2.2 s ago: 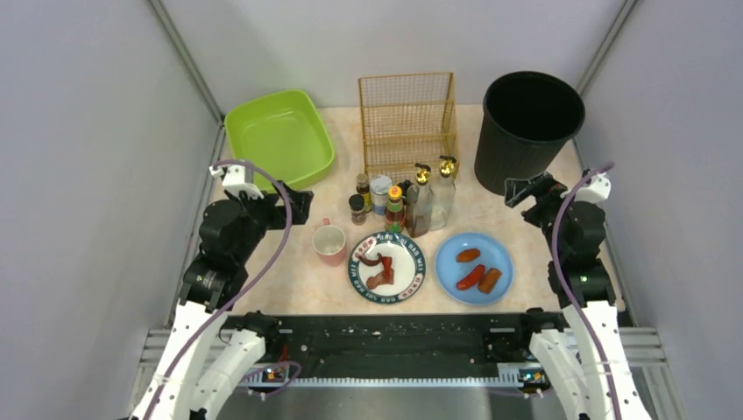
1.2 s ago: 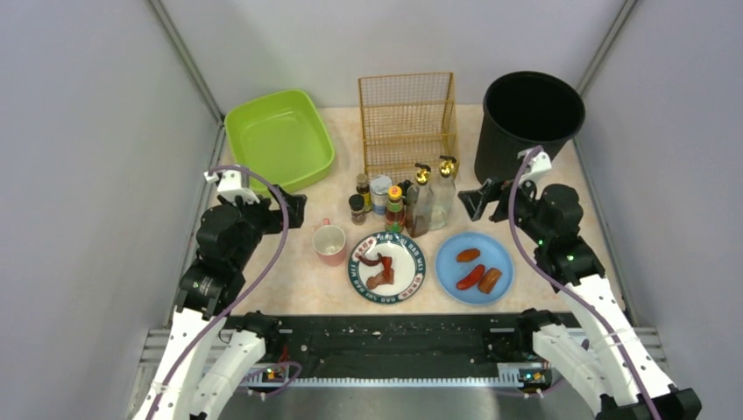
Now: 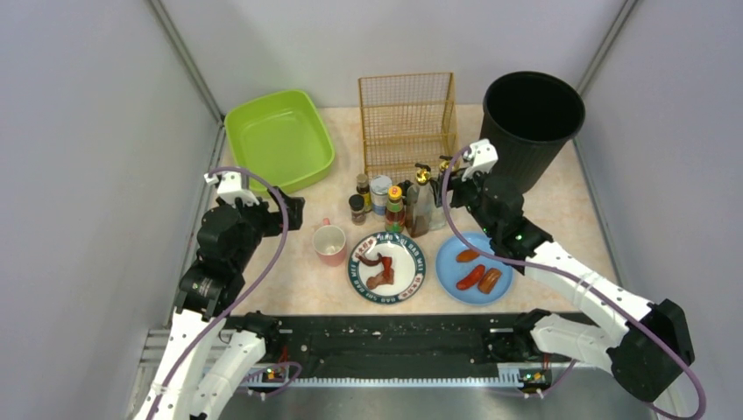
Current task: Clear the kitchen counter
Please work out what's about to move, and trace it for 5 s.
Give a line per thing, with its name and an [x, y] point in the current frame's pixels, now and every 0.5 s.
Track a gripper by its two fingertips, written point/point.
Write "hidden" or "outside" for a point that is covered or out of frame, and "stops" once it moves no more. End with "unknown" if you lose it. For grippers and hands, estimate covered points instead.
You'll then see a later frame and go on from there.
clear glass bottle with gold spout: [442, 197] [443, 197] [445, 197] [452, 191] [460, 166] [459, 112] [444, 68] [434, 51] [432, 64] [431, 84] [428, 97]
robot's right gripper: [431, 178]/[458, 169] [433, 173]/[455, 167] [437, 171]/[448, 168] [439, 171]/[450, 168] [453, 140]/[465, 137] [450, 64]/[464, 61] [435, 24]/[448, 21] [426, 4]/[438, 2] [429, 20]/[440, 19] [424, 65]/[433, 63] [420, 70]/[439, 67]

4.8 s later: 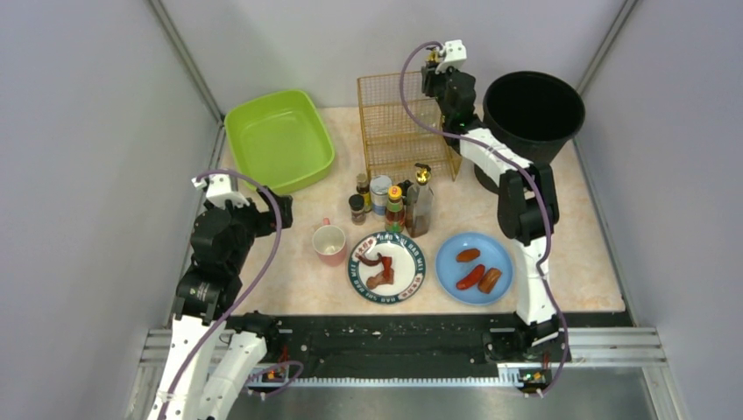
gold-spout bottle with brown liquid: [419, 205] [419, 205] [419, 205] [419, 205] [419, 205] [419, 205] [419, 205] [430, 204] [441, 180] [434, 132] [417, 80]
robot's right gripper: [424, 68]/[433, 67] [419, 65]/[448, 61] [446, 64]/[483, 59] [451, 156]/[484, 143] [427, 200]/[455, 185] [411, 186]/[440, 172] [406, 180]/[427, 170] [415, 177]/[424, 173] [431, 164]/[441, 159] [427, 95]/[439, 90] [406, 43]/[418, 39]

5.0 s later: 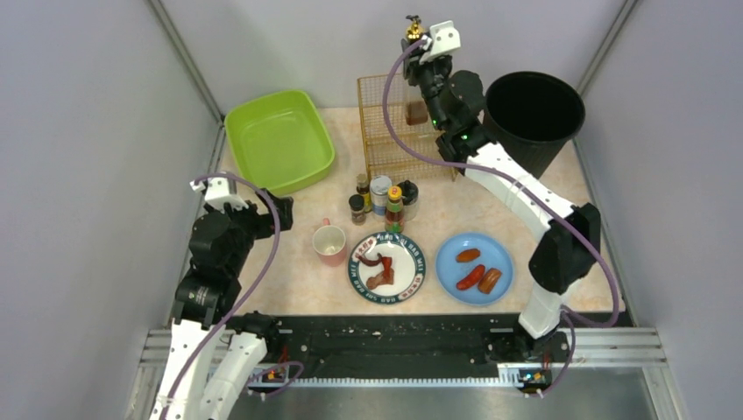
gold-spout bottle with brown liquid: [416, 77] [402, 64] [395, 56] [397, 54] [394, 56] [392, 84] [390, 99] stops
robot's right gripper: [405, 39]/[417, 35] [385, 13]/[396, 10] [389, 16]/[399, 13] [388, 12]/[399, 10] [386, 14]/[396, 12] [381, 46]/[390, 43] [381, 71]/[390, 68] [376, 58]/[406, 49] [385, 95]/[416, 79] [385, 183]/[411, 166] [381, 196]/[404, 183]

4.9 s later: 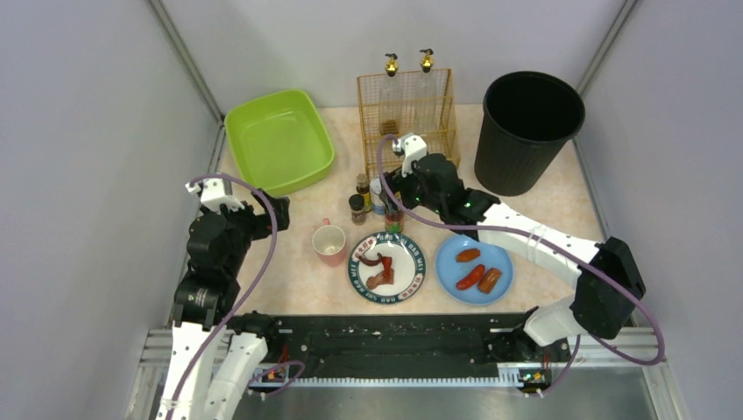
sauce bottle with yellow cap: [395, 211] [395, 211] [395, 211] [405, 200] [424, 178] [443, 155] [434, 121] [429, 98] [423, 117] [425, 126] [425, 127]
robot's right gripper: [381, 195]/[405, 181] [385, 194]/[400, 186] [387, 198]/[397, 193] [392, 202]/[402, 196] [420, 199]/[431, 193] [439, 140]/[453, 135] [427, 99]/[440, 96] [425, 69]/[437, 67] [420, 93]/[431, 92] [423, 104]/[434, 103] [424, 105]/[435, 104]

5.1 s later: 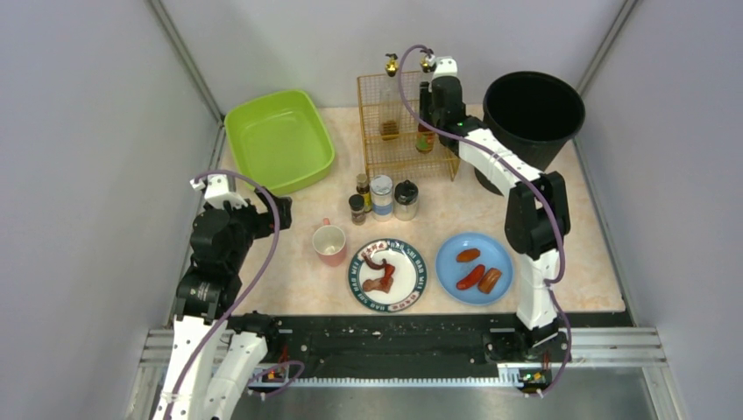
silver-lid jar with blue label: [381, 195] [381, 195] [381, 195] [381, 195] [381, 195] [381, 195] [381, 195] [384, 188] [392, 143] [402, 106] [398, 115]
robot's right gripper: [423, 105]/[436, 104] [419, 100]/[443, 98] [386, 139]/[415, 129] [370, 185]/[394, 172] [366, 187]/[390, 174] [368, 192]/[388, 179] [371, 192]/[387, 182] [376, 185]/[393, 174] [380, 134]/[400, 123] [394, 87]/[415, 79] [390, 100]/[409, 94]

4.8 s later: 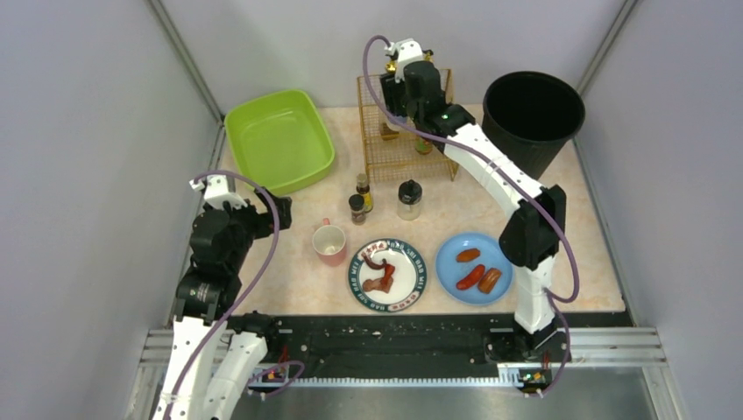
silver-lid jar with blue label: [397, 110] [399, 124] [400, 135] [405, 135] stops
robot's right gripper: [389, 97]/[409, 91] [392, 106]/[410, 101] [392, 118]/[410, 113] [399, 119]/[417, 115] [400, 119]/[418, 115] [396, 108]/[424, 103] [378, 111]/[408, 100] [386, 170]/[413, 158] [388, 179]/[420, 168] [393, 187]/[424, 179] [398, 197]/[423, 191]

